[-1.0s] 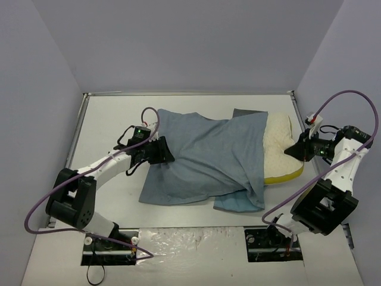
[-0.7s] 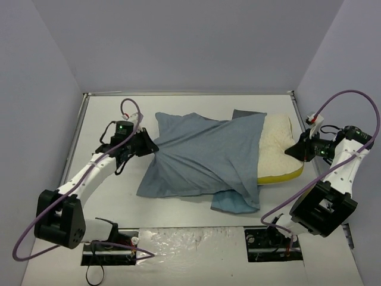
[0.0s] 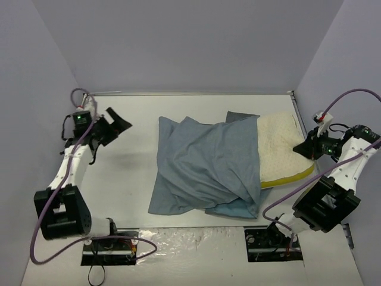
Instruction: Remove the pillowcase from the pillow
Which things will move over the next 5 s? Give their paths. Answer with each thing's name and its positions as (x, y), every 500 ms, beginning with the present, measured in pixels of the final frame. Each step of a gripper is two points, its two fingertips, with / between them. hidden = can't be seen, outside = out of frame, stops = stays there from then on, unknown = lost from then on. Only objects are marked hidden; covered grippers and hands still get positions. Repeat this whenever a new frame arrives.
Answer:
blue-grey pillowcase: (208, 165) (198, 165) (196, 164) (191, 160) (197, 162) (177, 165) (175, 165) (174, 165) (175, 165) (178, 164) (182, 164)
cream pillow with yellow edge: (258, 153) (247, 152) (245, 151) (255, 146) (256, 153) (234, 160) (232, 162) (232, 162) (232, 160) (233, 157) (237, 156)
robot's left gripper: (119, 136)/(131, 126) (164, 142)/(178, 139) (164, 141)/(164, 141) (100, 125)/(100, 125) (128, 127)/(144, 121) (154, 154)/(171, 158) (150, 172)/(169, 175) (137, 186)/(153, 175) (137, 187)/(151, 175) (135, 188)/(152, 178) (144, 180)/(162, 173)
robot's right gripper: (293, 148)/(294, 148) (283, 147)/(284, 147) (284, 147)/(284, 146) (299, 145)/(299, 145) (284, 152)/(298, 140) (264, 166)/(267, 142) (233, 182)/(230, 159) (233, 191)/(233, 169) (233, 195)/(234, 174) (238, 172)/(238, 172) (238, 161)/(238, 161)

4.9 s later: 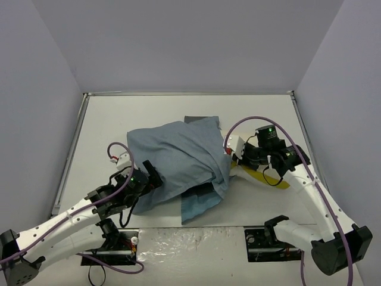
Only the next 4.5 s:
blue-grey pillowcase: (180, 164) (185, 162) (189, 160) (191, 152) (177, 143) (150, 151) (151, 155) (149, 155) stops
cream pillow with yellow edge: (236, 157) (240, 153) (244, 153) (252, 150) (268, 143) (280, 134) (266, 132) (262, 138) stops
robot's left gripper: (142, 184)/(160, 175) (149, 169)/(166, 173) (167, 173)/(178, 181) (146, 147)/(146, 147) (102, 120)/(102, 120) (77, 122)/(77, 122) (126, 117)/(140, 116) (133, 119)/(150, 123) (134, 147)/(151, 154) (130, 149)/(147, 157)
robot's right gripper: (237, 162)/(237, 161) (238, 151)/(238, 150) (241, 150)/(241, 150) (253, 145)/(253, 145) (278, 133)/(278, 133) (304, 128)/(304, 128) (270, 134)/(270, 134) (246, 133)/(263, 126) (255, 127)/(275, 119) (270, 129)/(295, 125)

